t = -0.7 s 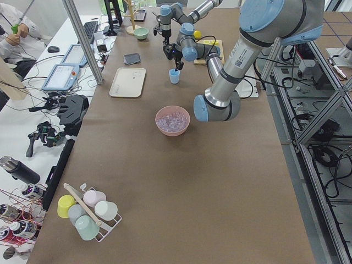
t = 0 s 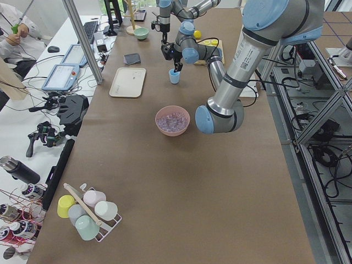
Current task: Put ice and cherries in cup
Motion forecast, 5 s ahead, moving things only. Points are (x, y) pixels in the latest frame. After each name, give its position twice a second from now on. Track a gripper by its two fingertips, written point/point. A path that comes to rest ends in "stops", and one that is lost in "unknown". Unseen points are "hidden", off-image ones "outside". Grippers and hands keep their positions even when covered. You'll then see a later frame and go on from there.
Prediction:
robot's left gripper: (175, 72)/(170, 61) (174, 86)/(169, 74) (172, 92)/(168, 81) (172, 92)/(167, 80) (172, 91)/(167, 79) (172, 90)/(167, 79) (171, 91)/(166, 80) (157, 110)/(158, 98) (153, 153)/(161, 139) (159, 172)/(166, 155) (161, 179)/(166, 161)
robot's right gripper: (165, 48)/(165, 48) (166, 51)/(166, 50) (171, 58)/(171, 58) (174, 60)/(174, 60) (177, 63)/(177, 63) (176, 65)/(176, 64) (171, 57)/(171, 55) (169, 33)/(168, 29) (170, 10)/(167, 5) (178, 1)/outside outside

